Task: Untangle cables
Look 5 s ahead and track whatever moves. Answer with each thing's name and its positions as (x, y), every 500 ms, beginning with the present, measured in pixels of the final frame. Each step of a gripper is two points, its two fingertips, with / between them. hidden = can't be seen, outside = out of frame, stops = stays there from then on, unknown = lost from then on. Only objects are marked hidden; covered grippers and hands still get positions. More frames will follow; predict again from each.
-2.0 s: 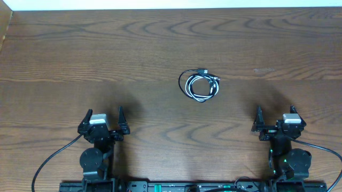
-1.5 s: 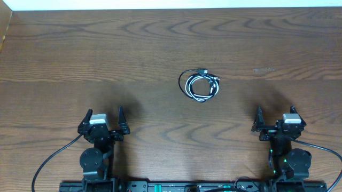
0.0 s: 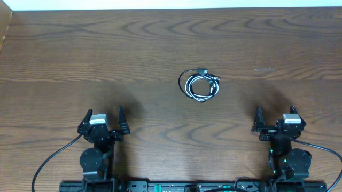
robot's left gripper: (92, 110)/(121, 108) (93, 109)/(121, 108) (98, 113)/(126, 113) (95, 93)/(125, 95) (88, 76)/(121, 80) (97, 70)/(127, 75) (118, 74)/(132, 77) (108, 65)/(136, 69) (147, 62)/(169, 69) (178, 72)/(197, 82) (186, 79)/(203, 89)
robot's right gripper: (258, 107)/(289, 107) (258, 107)/(289, 107) (260, 112)/(291, 113) (277, 114)/(314, 115) (266, 76)/(301, 74) (254, 62)/(284, 58) (256, 65)/(286, 61) (261, 61)/(290, 57) (260, 59)/(289, 57) (262, 59)/(287, 60) (262, 61)/(287, 63)

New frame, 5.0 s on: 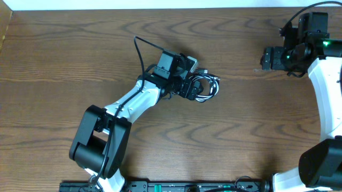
white USB cable: (203, 87) (203, 87) (203, 87) (203, 87) (204, 88) (206, 88) (207, 88) (206, 78) (199, 73) (196, 73) (195, 74)
long black USB cable: (199, 85) (199, 85) (199, 85) (199, 85) (200, 86) (204, 87) (205, 87) (205, 81) (200, 79) (199, 81) (197, 82)
short black USB cable: (198, 84) (198, 84) (198, 84) (198, 84) (199, 85) (202, 86) (203, 86) (201, 80) (195, 79) (192, 80) (191, 81)
robot's left gripper: (186, 79)/(203, 89) (182, 79)/(199, 86) (183, 79)/(199, 86) (187, 80)/(202, 87) (190, 81)/(200, 86) (193, 83)/(197, 84) (195, 83)/(195, 83) (198, 63)/(198, 64) (189, 49)/(190, 50) (184, 44)/(185, 44) (184, 47)/(185, 47)
robot's right gripper: (262, 61)/(287, 63) (261, 61)/(287, 63) (259, 61)/(285, 63) (256, 60)/(282, 63) (256, 60)/(282, 62) (255, 60)/(282, 62) (255, 60)/(282, 62) (256, 62)/(282, 63) (249, 71)/(274, 73) (222, 82)/(242, 83) (208, 84)/(223, 85)

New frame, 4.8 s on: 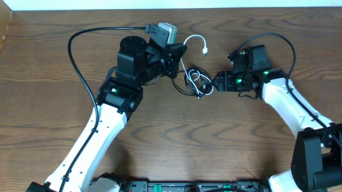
white USB cable: (196, 74) (194, 75) (194, 76) (193, 77) (192, 78) (191, 78) (191, 78) (191, 78) (190, 79) stops
long black USB cable: (198, 82) (196, 83) (196, 84) (195, 84) (194, 85) (194, 86) (194, 86) (193, 86) (192, 86) stops
short black USB cable: (191, 81) (190, 82) (190, 83) (189, 84) (189, 85) (188, 86) (188, 86) (188, 86) (187, 86) stops
robot's left gripper: (185, 45)/(186, 46) (184, 48)/(185, 49) (184, 48)/(185, 49) (183, 50)/(184, 50) (183, 52)/(184, 52) (183, 52)/(184, 53) stops
robot's right gripper: (212, 82)/(226, 83) (207, 82)/(219, 83) (205, 87)/(214, 87) (203, 90)/(210, 91) (203, 91)/(213, 92) (205, 88)/(215, 89) (204, 88)/(212, 88) (201, 88)/(209, 88) (200, 86)/(207, 86) (199, 85)/(207, 84) (195, 87)/(203, 86)

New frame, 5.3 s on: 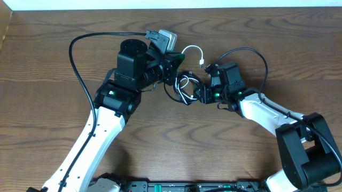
white USB cable: (186, 81) (186, 81) (186, 81) (185, 81) (184, 81) (184, 81) (184, 82) (189, 81) (211, 78) (199, 77) (155, 76)
long black USB cable: (187, 87) (187, 87) (186, 87) (185, 87) (185, 87) (185, 88) (184, 89) (194, 87) (229, 84) (236, 87) (204, 93)
short black USB cable: (183, 87) (183, 87) (182, 87) (181, 87) (181, 87) (181, 88) (180, 89) (192, 89) (233, 85) (252, 87) (239, 99)
robot's left gripper: (183, 55)/(183, 55) (183, 55)/(183, 55) (182, 55)/(183, 56) (182, 55)/(183, 56) (182, 55)/(183, 56) (182, 56)/(183, 57) (183, 57)/(184, 58) (182, 61)/(183, 62) (180, 64)/(181, 65) (138, 57)/(139, 57) (96, 56)/(97, 56)
robot's right gripper: (194, 92)/(203, 91) (194, 91)/(203, 89) (193, 89)/(201, 87) (193, 90)/(201, 89) (194, 93)/(201, 92) (194, 91)/(200, 90) (194, 91)/(199, 90) (199, 87)/(199, 87) (247, 60)/(247, 60) (286, 69)/(286, 69) (295, 70)/(295, 70)

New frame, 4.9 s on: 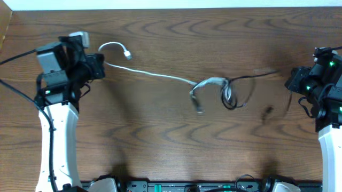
white USB cable: (165, 75) (143, 78) (149, 77) (154, 74) (160, 72) (163, 70) (163, 71) (180, 80) (183, 81) stops
long black USB cable: (220, 93) (179, 93) (176, 94) (178, 94) (180, 95) (180, 95) (181, 83) (195, 88) (200, 84) stops
short black USB cable: (250, 92) (221, 109) (217, 108) (218, 109) (218, 110) (218, 109) (216, 103) (225, 105) (228, 104) stops
robot's left gripper: (101, 56)/(102, 56) (94, 56)/(95, 55) (118, 55)/(119, 55) (139, 41)/(139, 42) (135, 41)/(136, 41) (134, 41)/(135, 42) (132, 48)/(138, 49) (142, 54)/(154, 56) (177, 69)/(187, 76) (187, 79)/(195, 85) (193, 82)/(201, 89)
robot's right gripper: (294, 70)/(294, 70) (290, 72)/(290, 72) (240, 73)/(250, 74) (208, 84)/(217, 84) (193, 90)/(201, 88) (194, 90)/(195, 90) (188, 76)/(188, 76) (200, 67)/(200, 67) (210, 61)/(210, 61) (215, 61)/(215, 61) (214, 63)/(214, 63)

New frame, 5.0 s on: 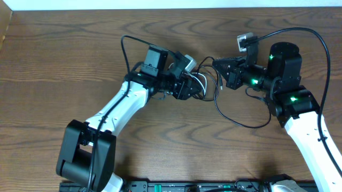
white USB cable: (184, 81) (184, 81) (183, 77) (182, 78) (174, 85) (163, 97) (159, 103) (160, 105) (159, 95) (151, 88) (140, 81)
long black USB cable: (202, 83) (202, 83) (200, 82) (203, 79) (199, 80) (191, 84) (188, 87) (188, 86) (193, 76) (200, 83) (190, 87)
short black USB cable: (229, 103) (229, 103) (227, 103) (225, 105) (219, 107) (213, 112) (211, 115) (211, 114) (211, 111) (224, 96) (209, 83)
robot's left gripper: (193, 83)/(202, 90) (197, 86)/(206, 91) (192, 91)/(193, 91) (184, 79)/(185, 79) (170, 72)/(171, 73) (179, 68)/(180, 69) (183, 65)/(185, 66) (183, 66)/(185, 67) (159, 54)/(160, 55) (113, 47)/(114, 47) (88, 49)/(89, 48)
robot's right gripper: (214, 63)/(214, 63) (214, 63)/(214, 63) (217, 65)/(217, 65) (241, 73)/(241, 73) (228, 78)/(252, 80) (203, 80)/(211, 77) (196, 85)/(206, 79) (191, 80)/(196, 77) (220, 78)/(220, 78) (264, 80)/(264, 80) (281, 86)/(281, 86)

